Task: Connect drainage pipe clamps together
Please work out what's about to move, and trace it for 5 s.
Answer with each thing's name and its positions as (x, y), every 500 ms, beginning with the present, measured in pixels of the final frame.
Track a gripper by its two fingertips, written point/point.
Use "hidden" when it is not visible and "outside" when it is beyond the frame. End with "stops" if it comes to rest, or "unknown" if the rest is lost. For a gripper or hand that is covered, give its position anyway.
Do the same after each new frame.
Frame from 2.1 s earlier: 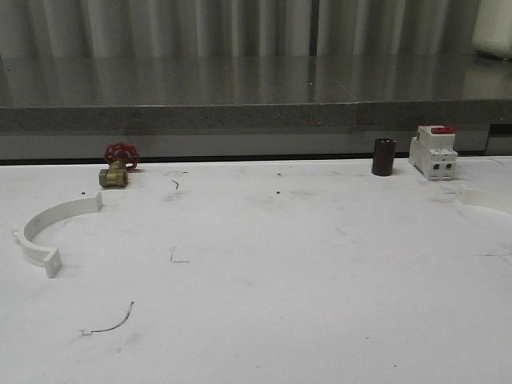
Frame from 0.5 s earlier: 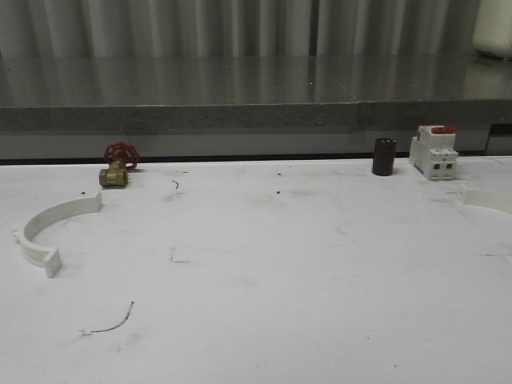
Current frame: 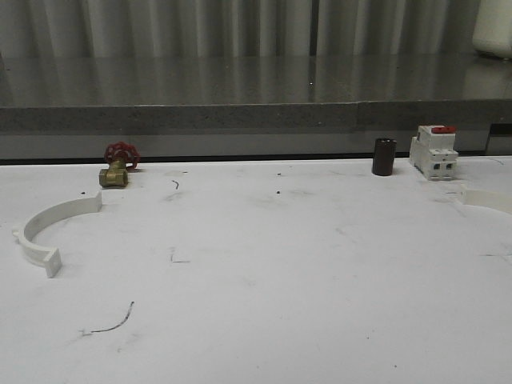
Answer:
white half-ring pipe clamp: (56, 234) (56, 234) (56, 234) (56, 234) (56, 234) (56, 234) (56, 234) (64, 222) (78, 202) (111, 182) (202, 193)
robot's left gripper: outside outside outside outside/(30, 181) (4, 215)/(50, 218) (6, 231)/(52, 230) (16, 238)/(61, 236) (27, 238)/(49, 237) (31, 238)/(45, 237) (79, 182)/(93, 182) (187, 204)/(202, 202)

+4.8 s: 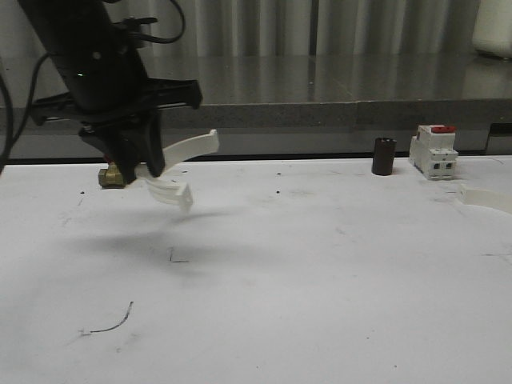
white half-ring pipe clamp: (176, 171) (242, 225) (238, 236) (237, 242) stops
robot's left gripper: (147, 182)/(162, 181) (212, 240)/(227, 238) (208, 245)/(224, 244) (202, 245)/(229, 243) (169, 102)/(195, 105) outside outside stops

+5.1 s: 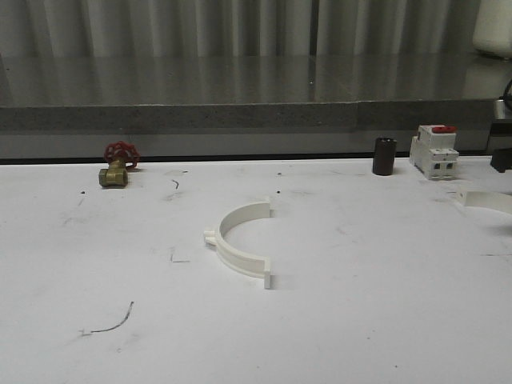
white half-ring pipe clamp: (507, 222) (506, 216) (454, 210) (367, 204) (314, 209) (312, 233) (307, 234) (303, 234) (303, 235) (304, 238) (303, 241)
robot's right gripper: outside outside (487, 146)/(509, 149) (351, 133)/(373, 137) (324, 188)/(346, 191) (323, 201)/(344, 204) (316, 205)/(336, 208) (313, 202)/(333, 206) stops

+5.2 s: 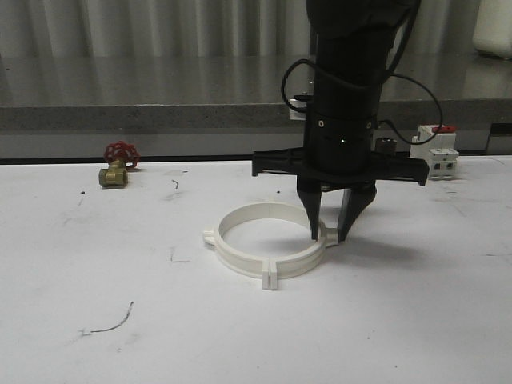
robot's right gripper: (311, 201)/(334, 206) (364, 45)/(392, 45) outside outside stops

